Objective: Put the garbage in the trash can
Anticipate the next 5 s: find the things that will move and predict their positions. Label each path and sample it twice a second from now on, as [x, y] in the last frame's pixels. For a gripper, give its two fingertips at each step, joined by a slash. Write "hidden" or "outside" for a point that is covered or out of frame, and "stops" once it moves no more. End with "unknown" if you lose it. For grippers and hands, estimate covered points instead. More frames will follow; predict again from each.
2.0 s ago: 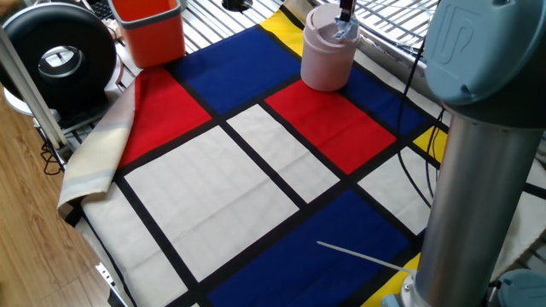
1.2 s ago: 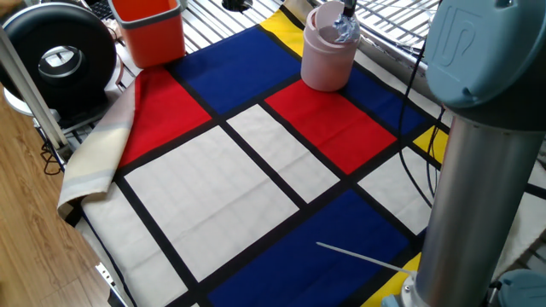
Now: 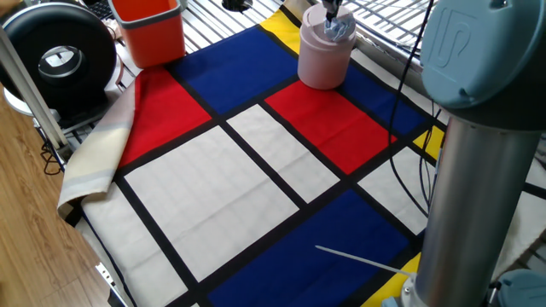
gripper: [327, 21]/[327, 21] [322, 22]/[323, 22] [329, 20]/[329, 19] [337, 14]/[337, 13] [339, 12]/[340, 10] [335, 15]/[336, 15] [333, 18]/[333, 18] [334, 21]/[334, 21] [331, 28]/[331, 28] [326, 35]/[326, 35] [329, 30]/[329, 30]

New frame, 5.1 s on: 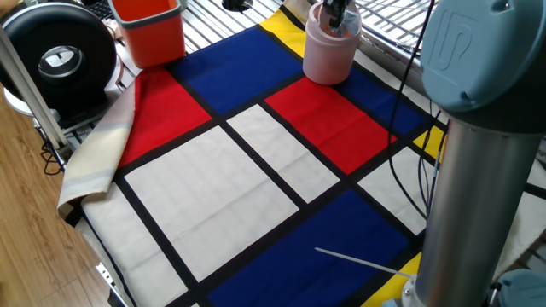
gripper: [330, 28]/[331, 28] [334, 21]/[334, 21] [336, 18]/[336, 17] [337, 15]/[338, 14] [341, 12]/[342, 11] [344, 12]/[347, 7] [345, 11]/outside [341, 14]/outside [341, 14]/outside [340, 12]/outside [338, 10]/outside

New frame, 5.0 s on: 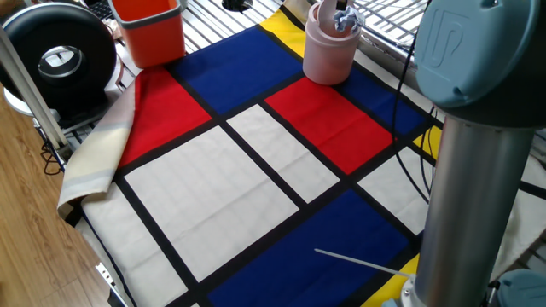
gripper: [338, 10]/outside [333, 7]/outside [331, 5]/outside [331, 3]/outside outside outside [297, 0]/outside [295, 8]/outside [297, 8]/[298, 5] [298, 7]/[301, 2] [299, 4]/outside

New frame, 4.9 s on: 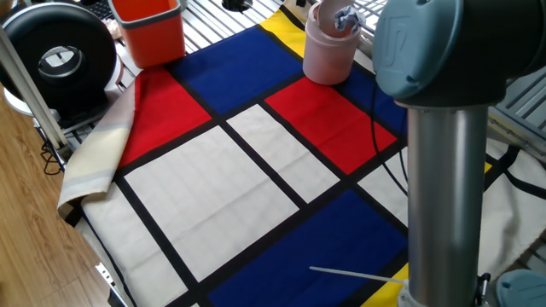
crumpled paper ball: [349, 19] [349, 19] [349, 19] [349, 19] [349, 19] [349, 19] [349, 19] [349, 19] [349, 22] [326, 26] [313, 23]
pink swing-lid trash can: [331, 43] [331, 43] [331, 43] [331, 43] [331, 43] [331, 43] [331, 43] [331, 43] [332, 43] [322, 45] [317, 44]
gripper: [297, 8]/[299, 4] [298, 6]/[302, 1] [299, 7]/outside [307, 7]/outside [311, 6]/outside [312, 6]/outside [312, 8]/outside [317, 8]/outside [322, 9]/outside [321, 10]/[319, 3] [317, 8]/[317, 8]

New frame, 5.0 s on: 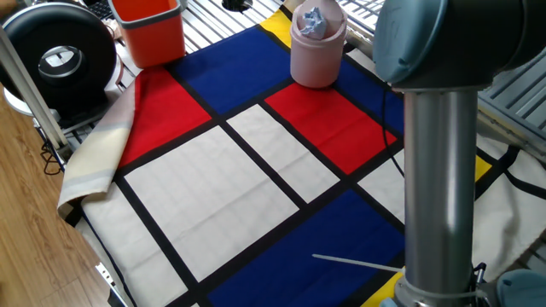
crumpled paper ball: [313, 23] [315, 19] [317, 16] [327, 16] [326, 18] [327, 18] [328, 20] [328, 20] [328, 21] [328, 25] [328, 26]
pink swing-lid trash can: [317, 44] [319, 43] [321, 41] [334, 39] [334, 40] [334, 41] [337, 44] stops
gripper: [318, 5]/[318, 5] [332, 5]/[332, 5] [344, 3]/[345, 2] [350, 3]/[350, 3] [349, 5]/[350, 5] [351, 6]/[352, 6] [354, 9]/[354, 9] [350, 16]/[357, 12] [352, 16]/[362, 11] [355, 14]/[364, 8] [359, 10]/[367, 5]

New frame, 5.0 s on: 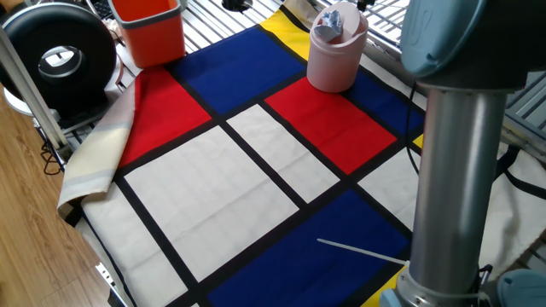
gripper: [357, 12]/[366, 6] [362, 5]/outside outside outside outside [304, 5]/[304, 4] [302, 15]/[303, 14] [309, 19]/[309, 19] [316, 21]/[316, 21] [321, 23]/[322, 22] [320, 29]/[320, 28]

